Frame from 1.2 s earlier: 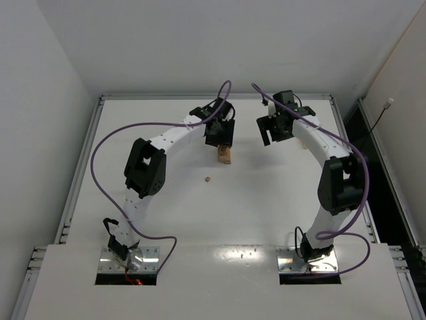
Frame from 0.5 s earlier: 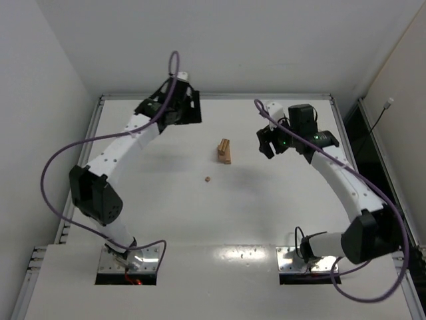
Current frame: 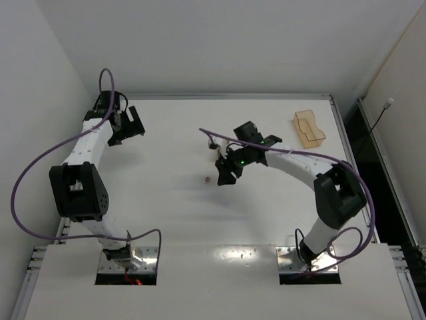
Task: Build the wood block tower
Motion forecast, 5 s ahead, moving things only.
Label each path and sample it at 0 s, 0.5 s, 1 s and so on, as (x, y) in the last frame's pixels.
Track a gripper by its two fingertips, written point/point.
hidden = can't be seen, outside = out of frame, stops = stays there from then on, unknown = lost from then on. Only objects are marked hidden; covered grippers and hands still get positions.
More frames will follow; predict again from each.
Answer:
small wooden cube: (208, 179) (208, 179) (208, 179) hidden hidden hidden hidden hidden hidden hidden (224, 145)
robot's left gripper: (125, 142)/(143, 134) (131, 145)/(149, 137) (133, 146)/(150, 138) (135, 146)/(152, 139) (135, 146)/(152, 138) (135, 146)/(152, 138) (136, 146)/(153, 138) (137, 152)/(155, 145) stops
robot's right gripper: (218, 183)/(220, 176) (204, 178)/(208, 172) (202, 173)/(206, 168) (203, 178)/(207, 172) (205, 182)/(209, 176) (206, 182)/(209, 179) (206, 181)/(207, 180) (198, 158)/(200, 157) (210, 138)/(211, 136) (222, 141)/(224, 140) (224, 143)/(225, 142)

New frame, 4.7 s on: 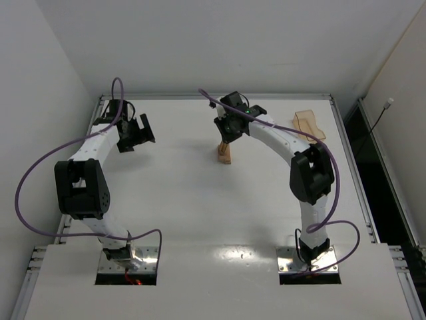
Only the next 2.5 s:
robot's left gripper: (137, 148)/(155, 141) (138, 150)/(156, 142) (138, 150)/(156, 142) (138, 150)/(156, 142) (139, 152)/(160, 149) (140, 156)/(161, 154)
robot's right gripper: (224, 141)/(226, 140) (223, 144)/(224, 144) (221, 147)/(223, 145) (218, 147)/(227, 142) (238, 140)/(249, 134) (273, 162)/(284, 160)

